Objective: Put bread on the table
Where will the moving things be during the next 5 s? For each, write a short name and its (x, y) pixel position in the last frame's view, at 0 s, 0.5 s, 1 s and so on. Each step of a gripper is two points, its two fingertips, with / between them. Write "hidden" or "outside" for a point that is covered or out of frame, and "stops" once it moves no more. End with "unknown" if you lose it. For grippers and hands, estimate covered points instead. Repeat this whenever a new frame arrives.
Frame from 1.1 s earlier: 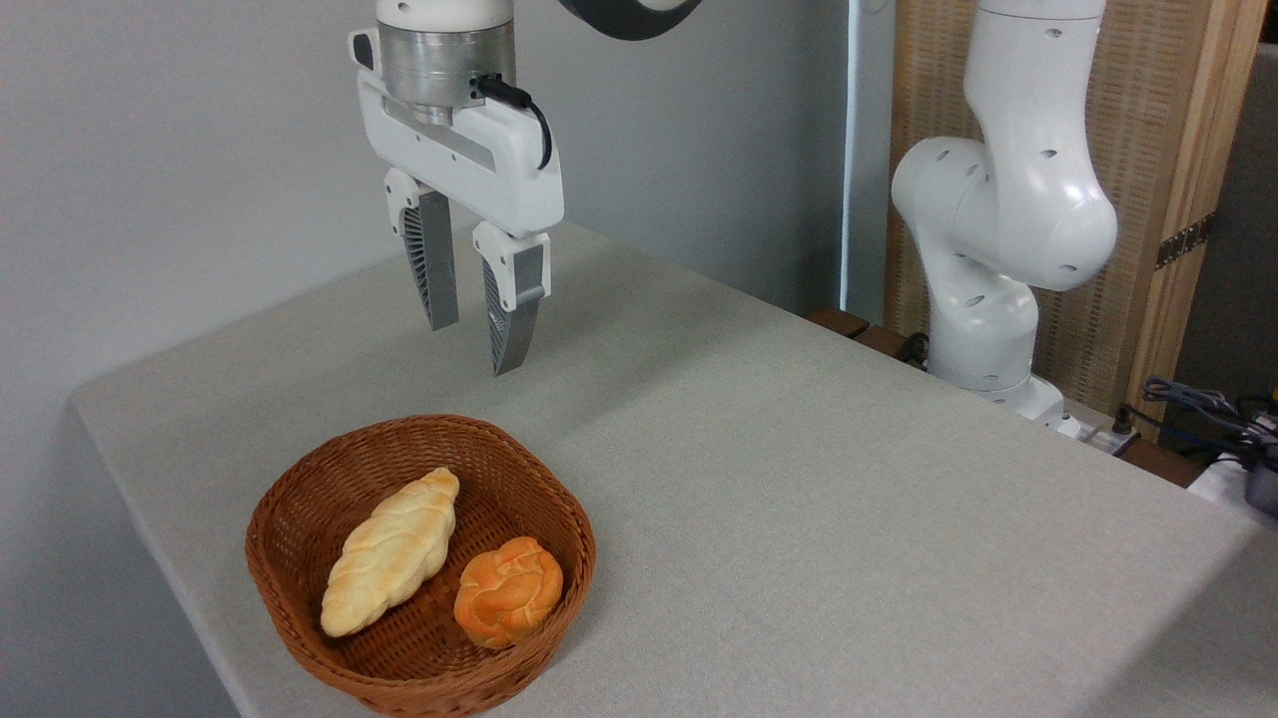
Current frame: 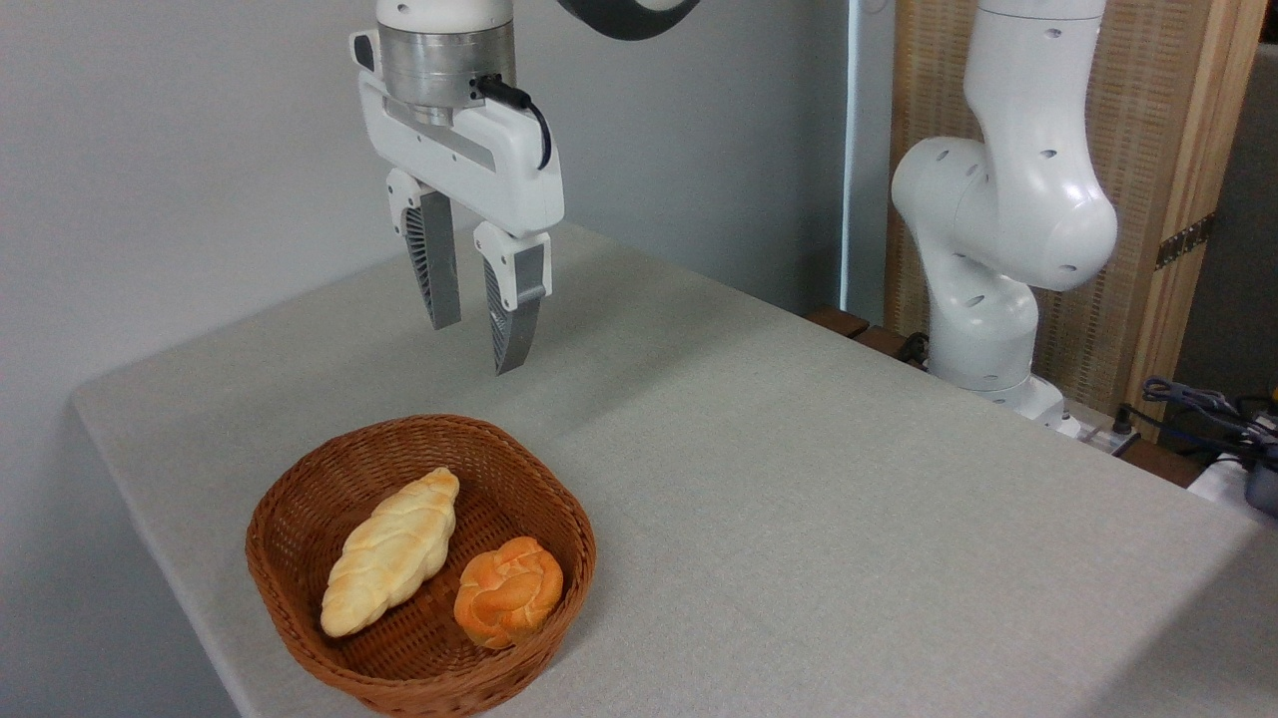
long pale braided bread: (391, 552) (391, 552) (391, 552) (391, 552) (391, 552) (391, 552) (391, 552) (390, 552) (388, 551) (386, 551) (383, 513)
robot gripper: (445, 325)/(507, 371) (445, 325)/(507, 371) (445, 325)/(507, 371) (445, 325)/(507, 371) (445, 325)/(507, 371) (431, 363)/(495, 410) (391, 440)/(469, 479) (369, 485)/(451, 515) (366, 502)/(441, 529) (362, 519)/(431, 544) (361, 484)/(426, 508)

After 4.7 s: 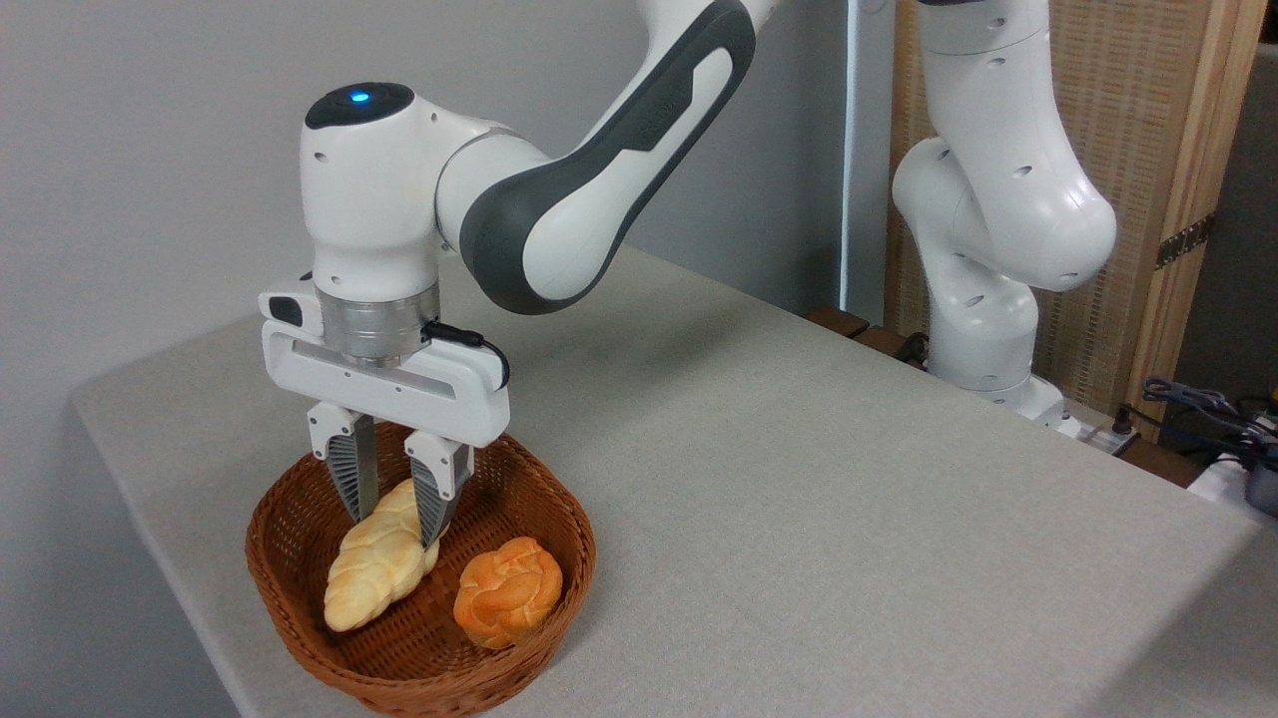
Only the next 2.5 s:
long pale braided bread: (385, 550) (382, 488) (405, 420) (514, 346) (557, 358) (579, 385)
robot gripper: (361, 523)/(427, 546) (361, 458)/(425, 482) (387, 389)/(446, 413) (497, 317)/(546, 343) (534, 328)/(580, 353) (531, 341)/(585, 367)

